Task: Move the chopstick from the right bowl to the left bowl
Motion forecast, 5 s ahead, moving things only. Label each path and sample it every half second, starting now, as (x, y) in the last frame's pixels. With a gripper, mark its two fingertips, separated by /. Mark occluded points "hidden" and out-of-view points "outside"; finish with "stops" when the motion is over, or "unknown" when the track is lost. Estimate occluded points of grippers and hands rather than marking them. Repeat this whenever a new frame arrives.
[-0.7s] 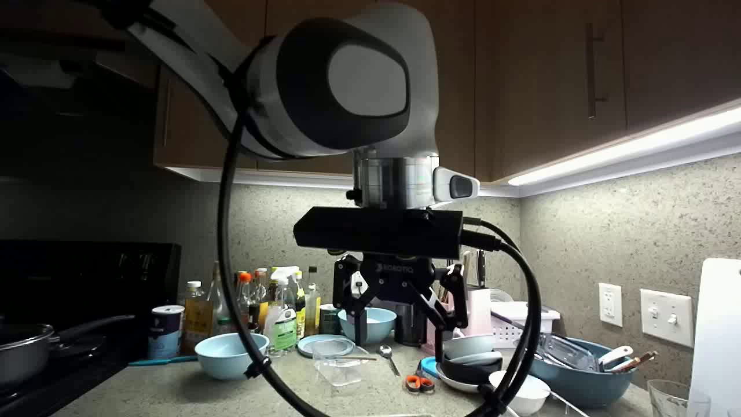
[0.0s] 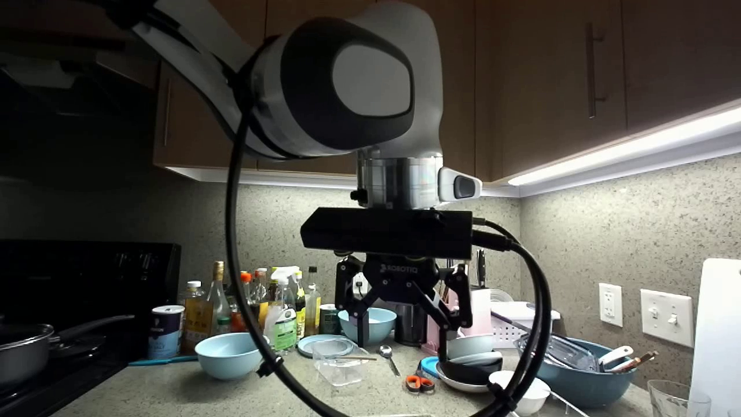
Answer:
gripper: (441, 358)/(368, 346) (520, 367)/(439, 357) (534, 372)/(452, 362) (555, 393)/(479, 389) (572, 399)/(500, 398) (548, 407)/(480, 403) (556, 410)/(496, 409) outside outside outside outside

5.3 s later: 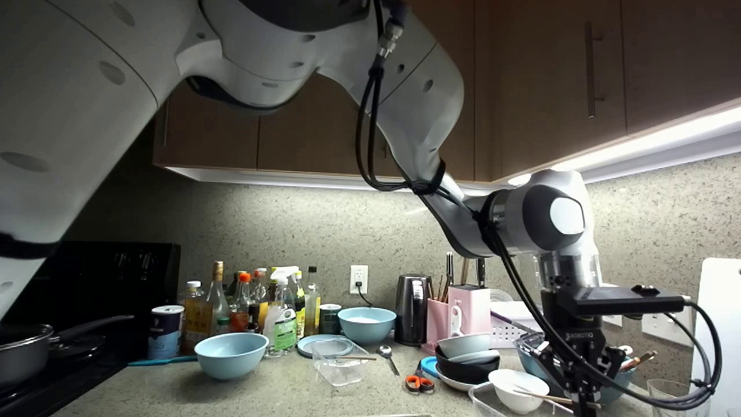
wooden chopstick: (558, 400) (535, 361) (449, 335) (378, 336) (358, 343) (351, 348) (349, 354) (356, 357) stops
gripper: outside (560, 379)/(554, 379) (459, 346)/(454, 346) (382, 343)/(378, 343) (362, 349)/(359, 350) (356, 353)/(353, 354) (347, 360)/(344, 360) (358, 366)/(355, 366) (359, 368)/(356, 368) (356, 372)/(349, 373) (365, 370)/(340, 372)

